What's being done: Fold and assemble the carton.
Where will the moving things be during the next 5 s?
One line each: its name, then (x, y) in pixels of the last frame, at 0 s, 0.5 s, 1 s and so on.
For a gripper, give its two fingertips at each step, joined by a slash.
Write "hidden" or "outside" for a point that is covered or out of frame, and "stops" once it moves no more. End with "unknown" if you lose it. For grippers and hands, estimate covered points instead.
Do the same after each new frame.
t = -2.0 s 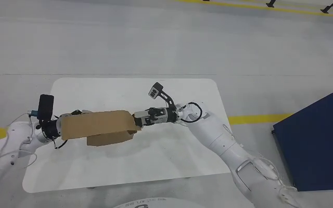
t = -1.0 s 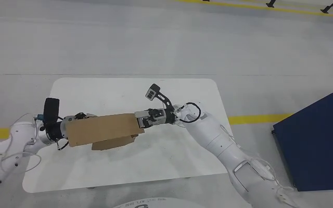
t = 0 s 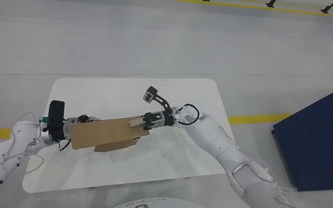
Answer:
brown cardboard carton: (111, 134) (118, 132) (125, 119) (126, 103) (121, 103) (118, 106) (118, 108) (117, 115) (117, 121) (116, 123) (116, 125)
robot's left gripper: (106, 123)/(106, 124) (95, 107)/(98, 132) (81, 102)/(88, 135) (99, 107)/(113, 136) (115, 113)/(121, 130) (107, 115)/(113, 128) (108, 114)/(113, 125) (106, 120)/(109, 126) (112, 116)/(118, 133) (117, 122)/(121, 138) (125, 124)/(127, 131)
robot's right gripper: (130, 123)/(128, 126) (134, 123)/(134, 123) (138, 120)/(137, 120) (145, 90)/(144, 90) (135, 97)/(135, 98) (137, 99)/(137, 99) (135, 103)/(135, 104) (133, 107)/(133, 107) (132, 108)/(132, 108) stops

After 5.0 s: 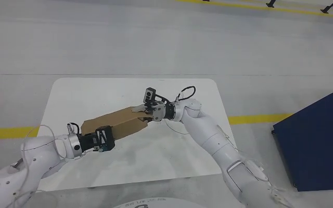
brown cardboard carton: (116, 125) (109, 123) (103, 121) (99, 121) (103, 134) (105, 135) (106, 134) (110, 135) (111, 132) stops
robot's left gripper: (125, 124)/(127, 131) (124, 127)/(124, 128) (114, 127)/(115, 127) (108, 132)/(108, 132) (110, 148)/(110, 148) (110, 149)/(110, 149) (113, 147)/(113, 147) (119, 147)/(119, 148) (116, 143)/(116, 144) stops
robot's right gripper: (131, 110)/(131, 110) (132, 107)/(132, 107) (150, 88)/(138, 119) (165, 87)/(146, 119) (170, 79)/(145, 107) (152, 83)/(134, 115) (143, 91)/(130, 125) (136, 93)/(124, 127) (151, 91)/(134, 128) (155, 91)/(136, 127) (153, 86)/(134, 122)

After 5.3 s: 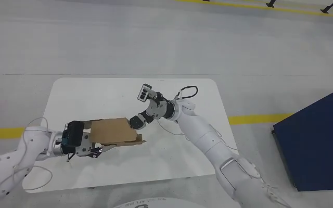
brown cardboard carton: (112, 132) (113, 130) (114, 127) (114, 125) (114, 126) (114, 131) (112, 128) (108, 122) (108, 122) (111, 123) (113, 123)
robot's left gripper: (118, 145)/(118, 145) (119, 143)/(119, 143) (123, 144)/(123, 145) (119, 136)/(119, 136) (120, 137)/(120, 138) (123, 143)/(123, 144) (120, 141)/(120, 142) (117, 137)/(117, 137) (111, 125)/(111, 126) (118, 136)/(118, 136) (120, 136)/(120, 136)
robot's right gripper: (146, 86)/(130, 123) (149, 86)/(132, 123) (145, 91)/(130, 130) (156, 85)/(136, 123) (162, 92)/(141, 130) (143, 98)/(130, 136) (154, 90)/(135, 127) (163, 86)/(140, 122) (160, 80)/(138, 115) (154, 82)/(135, 121) (149, 83)/(132, 122)

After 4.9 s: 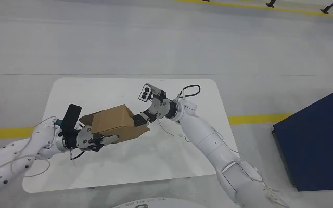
brown cardboard carton: (113, 124) (113, 122) (104, 113) (101, 111) (100, 110) (98, 106) (99, 104) (102, 107) (106, 112) (108, 117) (103, 119)
robot's left gripper: (120, 136)/(120, 136) (120, 133)/(120, 134) (111, 124)/(111, 125) (111, 122)/(111, 123) (110, 119)/(110, 119) (111, 120)/(111, 121) (110, 110)/(110, 111) (113, 116)/(113, 116) (115, 121)/(115, 122) (120, 127)/(120, 127) (112, 128)/(112, 129)
robot's right gripper: (150, 83)/(133, 122) (154, 80)/(135, 119) (162, 84)/(139, 115) (141, 93)/(130, 120) (140, 100)/(129, 124) (134, 92)/(125, 115) (127, 100)/(124, 120) (122, 97)/(121, 118) (118, 109)/(121, 129) (114, 116)/(121, 134) (145, 97)/(138, 118)

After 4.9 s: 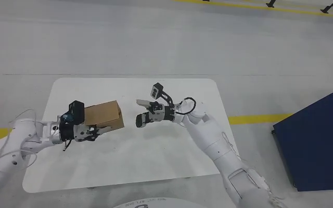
brown cardboard carton: (103, 117) (103, 128) (114, 132) (121, 134) (121, 134) (129, 137) (137, 140) (137, 140) (137, 140) (137, 139) (140, 134)
robot's left gripper: (113, 127)/(113, 127) (112, 139)/(112, 139) (123, 121)/(124, 150) (105, 109)/(114, 140) (96, 125)/(105, 155) (115, 139)/(118, 169) (119, 127)/(122, 157) (105, 114)/(109, 145) stops
robot's right gripper: (138, 100)/(134, 121) (174, 95)/(154, 113) (175, 98)/(155, 116) (168, 100)/(150, 118) (151, 106)/(143, 125) (166, 102)/(150, 119) (175, 105)/(154, 122) (157, 111)/(157, 112) (131, 137)/(131, 137) (135, 136)/(135, 136) (141, 122)/(141, 123)

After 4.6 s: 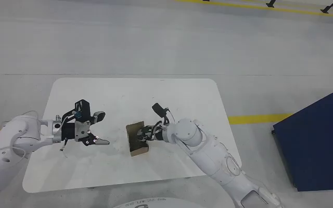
brown cardboard carton: (137, 139) (141, 132) (138, 136) (137, 137) (137, 137) (137, 137) (137, 136) (135, 135) (136, 134) (141, 128) (145, 131)
robot's right gripper: (136, 133)/(137, 133) (141, 121)/(141, 121) (135, 118)/(136, 118) (135, 134)/(135, 134) (134, 135)/(134, 135) (133, 134)/(133, 134) (133, 134)/(134, 134) (132, 135)/(132, 135) (133, 131)/(133, 131) (140, 126)/(141, 126) (147, 129)/(147, 129)

